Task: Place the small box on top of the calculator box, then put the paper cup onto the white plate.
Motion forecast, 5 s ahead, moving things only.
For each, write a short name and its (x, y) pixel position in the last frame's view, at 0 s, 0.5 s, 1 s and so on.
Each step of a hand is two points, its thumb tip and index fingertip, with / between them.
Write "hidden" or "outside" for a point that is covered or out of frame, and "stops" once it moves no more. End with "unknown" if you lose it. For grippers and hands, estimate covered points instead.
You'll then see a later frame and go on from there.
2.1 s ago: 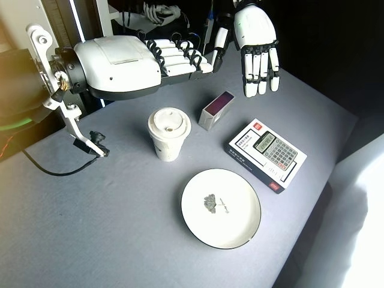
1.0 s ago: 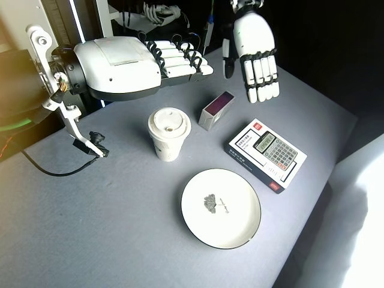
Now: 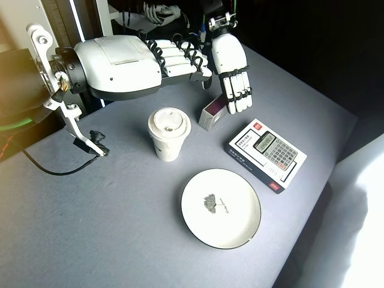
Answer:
small white box with purple side: (216, 110) (214, 110) (213, 110) (218, 111) (226, 112) (236, 118) (248, 126) (260, 134) (265, 137) stops
left robot hand: (154, 61)/(194, 49) (154, 61)/(193, 51) (154, 61)/(192, 54) (153, 61)/(191, 54) (152, 60)/(189, 53) (150, 69)/(186, 65) (147, 85)/(182, 85) (144, 102)/(178, 106) (145, 105)/(180, 111) (152, 96)/(186, 99) (158, 87)/(194, 88)
right robot hand: (206, 88)/(233, 113) (208, 94)/(230, 119) (210, 100)/(227, 124) (217, 102)/(231, 124) (225, 104)/(237, 122) (236, 109)/(246, 126) (248, 116)/(259, 133) (260, 123)/(272, 140) (263, 126)/(275, 144) (260, 128)/(277, 148) (251, 128)/(281, 156)

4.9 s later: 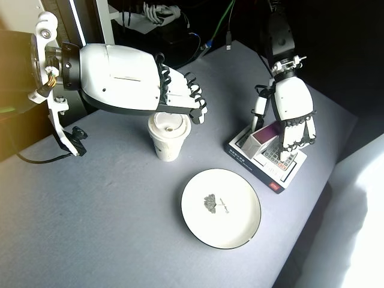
white paper cup with lid: (169, 133) (169, 133) (169, 133) (169, 133) (169, 133) (169, 133) (169, 133) (167, 134) (164, 134) (177, 139) hidden
left robot hand: (158, 86)/(193, 87) (158, 90)/(195, 91) (157, 94)/(197, 95) (167, 102)/(206, 105) (171, 105)/(209, 110) (170, 108)/(210, 114) (165, 110)/(207, 117) (160, 114)/(199, 118) (155, 116)/(187, 121) (168, 119)/(203, 127) (218, 142)/(255, 152)
right robot hand: (254, 132)/(282, 160) (241, 112)/(279, 142) (229, 93)/(277, 123) (203, 67)/(231, 102) (202, 62)/(227, 97) (202, 63)/(224, 98) (202, 64)/(225, 98) (201, 65)/(224, 100) (204, 66)/(227, 100) (203, 67)/(225, 102) (202, 69)/(224, 102)

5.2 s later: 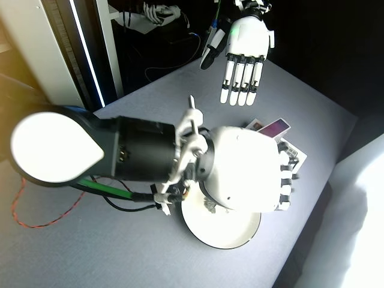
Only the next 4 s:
left robot hand: (241, 153)/(280, 164) (228, 162)/(265, 174) (219, 165)/(261, 180) (215, 160)/(272, 182) (212, 152)/(281, 176) (200, 140)/(278, 158) (164, 119)/(243, 129) (146, 132)/(198, 130) (128, 144)/(152, 131)
right robot hand: (202, 69)/(223, 103) (203, 69)/(224, 103) (204, 70)/(225, 103) (205, 70)/(226, 103) (204, 70)/(226, 103) (204, 70)/(226, 103) (206, 70)/(228, 101) (213, 73)/(229, 92) (219, 76)/(230, 84)

